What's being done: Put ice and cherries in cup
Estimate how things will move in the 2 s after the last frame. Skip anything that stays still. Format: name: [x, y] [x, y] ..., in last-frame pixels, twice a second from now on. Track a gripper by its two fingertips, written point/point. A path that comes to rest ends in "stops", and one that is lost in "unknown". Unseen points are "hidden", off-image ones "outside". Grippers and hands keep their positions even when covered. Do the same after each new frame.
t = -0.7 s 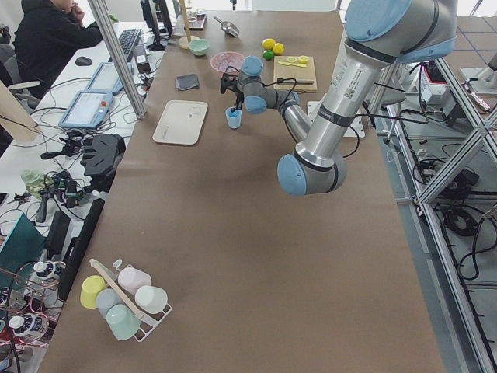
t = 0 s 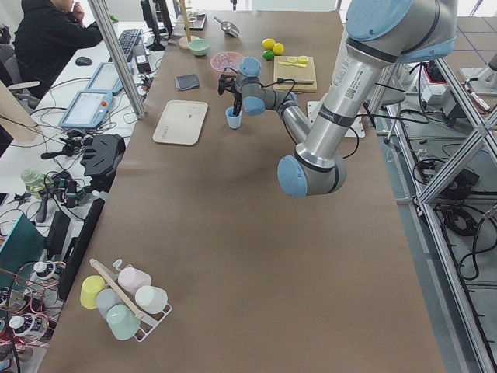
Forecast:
robot's left gripper: [228, 121]/[231, 106] [182, 182]/[188, 162] [186, 234]/[191, 207] [192, 245]/[197, 217] [175, 247]/[183, 221]

